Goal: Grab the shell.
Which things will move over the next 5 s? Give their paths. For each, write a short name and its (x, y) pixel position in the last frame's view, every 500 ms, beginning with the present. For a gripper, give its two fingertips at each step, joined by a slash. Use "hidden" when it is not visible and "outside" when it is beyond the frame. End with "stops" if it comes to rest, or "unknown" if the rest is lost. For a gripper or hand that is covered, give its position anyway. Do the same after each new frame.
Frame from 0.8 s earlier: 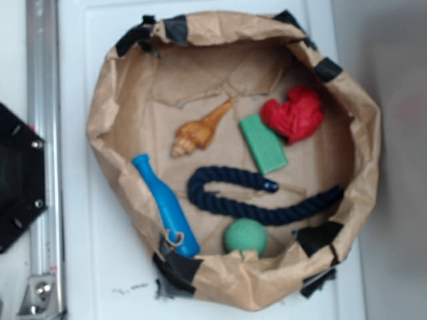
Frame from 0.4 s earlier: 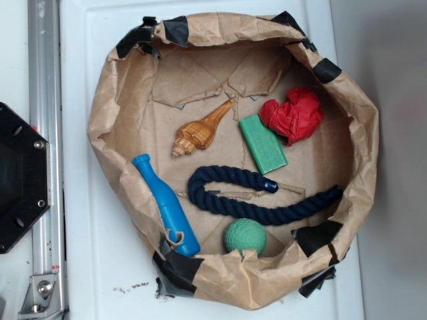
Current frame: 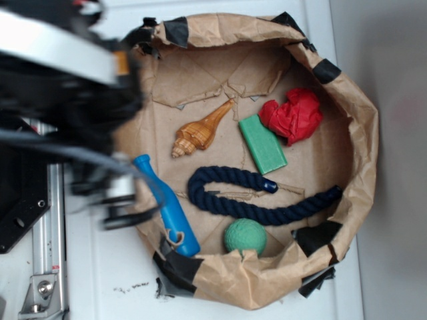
orange-brown spiral shell: (200, 131) (200, 131) hidden (202, 133) (199, 133) (194, 134) (190, 135) stops
dark blue rope: (257, 197) (257, 197) (257, 196) (269, 200) (275, 202) (278, 202) stops
green rectangular block: (263, 144) (263, 144) (263, 144) (266, 145) (269, 144) (271, 142) stops
crumpled red paper: (294, 115) (294, 115) (294, 115) (295, 116) (295, 113) (295, 108) (296, 104) stops
black robot gripper: (115, 177)/(115, 103) (190, 161)/(191, 98) (197, 162)/(202, 103) (209, 163)/(215, 108) (221, 153)/(226, 111) (229, 142)/(232, 113) (237, 130)/(239, 115) (214, 143)/(219, 110) (192, 157)/(198, 105) (185, 163)/(192, 106) (189, 161)/(196, 112)

